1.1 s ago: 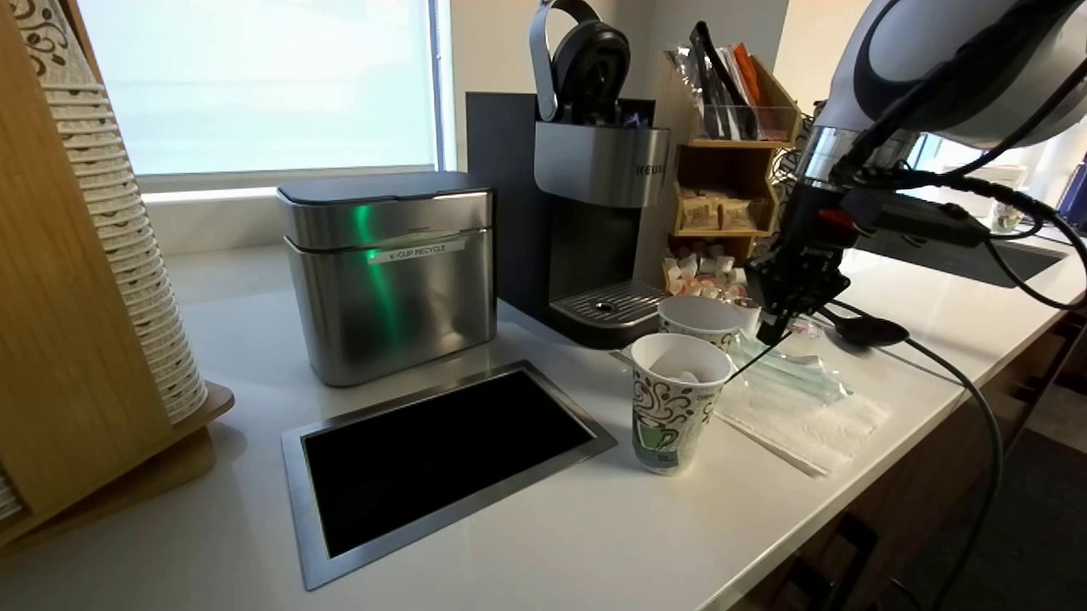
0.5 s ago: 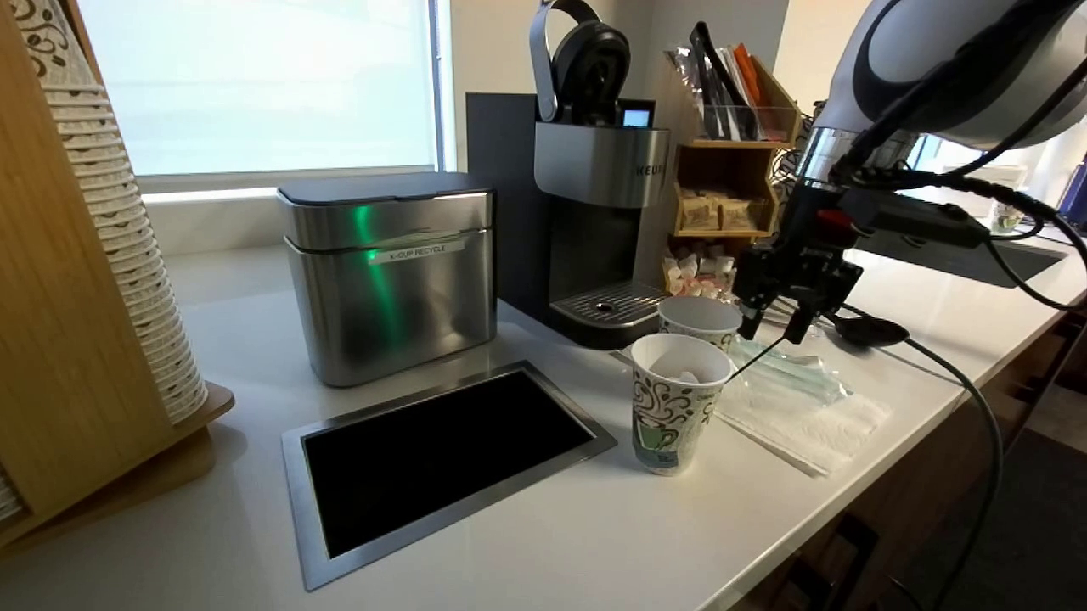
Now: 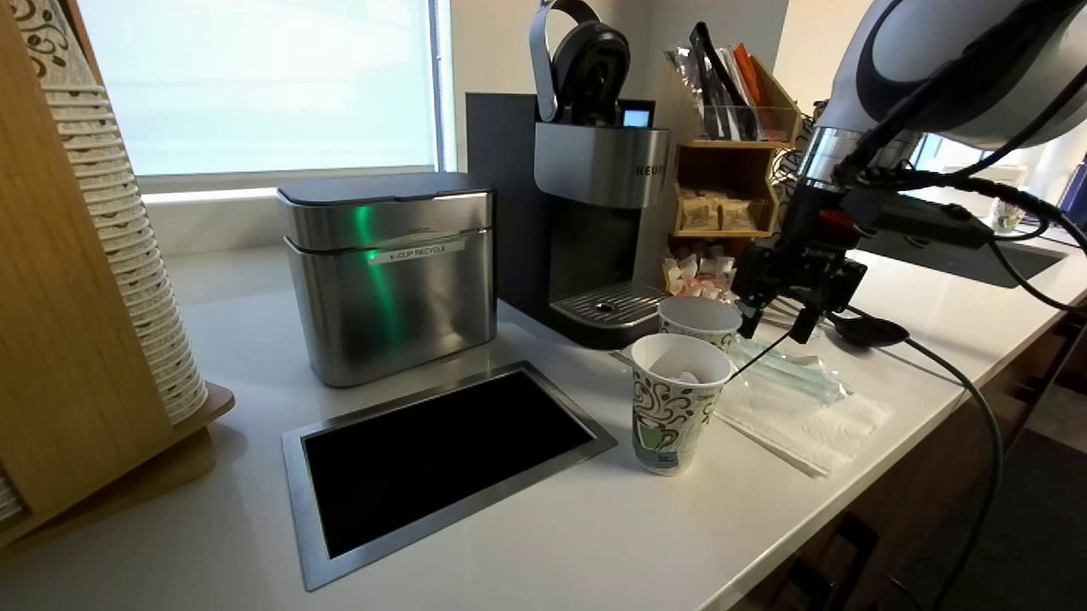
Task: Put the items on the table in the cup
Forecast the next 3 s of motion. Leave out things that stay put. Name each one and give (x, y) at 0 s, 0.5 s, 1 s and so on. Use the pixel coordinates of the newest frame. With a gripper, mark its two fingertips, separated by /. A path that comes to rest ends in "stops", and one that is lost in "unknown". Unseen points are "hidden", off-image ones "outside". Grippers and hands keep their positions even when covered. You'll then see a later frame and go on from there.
thin black stirrer: (752, 360) (751, 360) (748, 364) (760, 322) (815, 278) (845, 282) (843, 287)
gripper: (794, 341)/(745, 337) (789, 347)/(756, 345) (774, 348)/(772, 348) (779, 305)/(776, 305) (834, 255)/(831, 254) (869, 272)/(866, 272) (855, 275)/(852, 275)

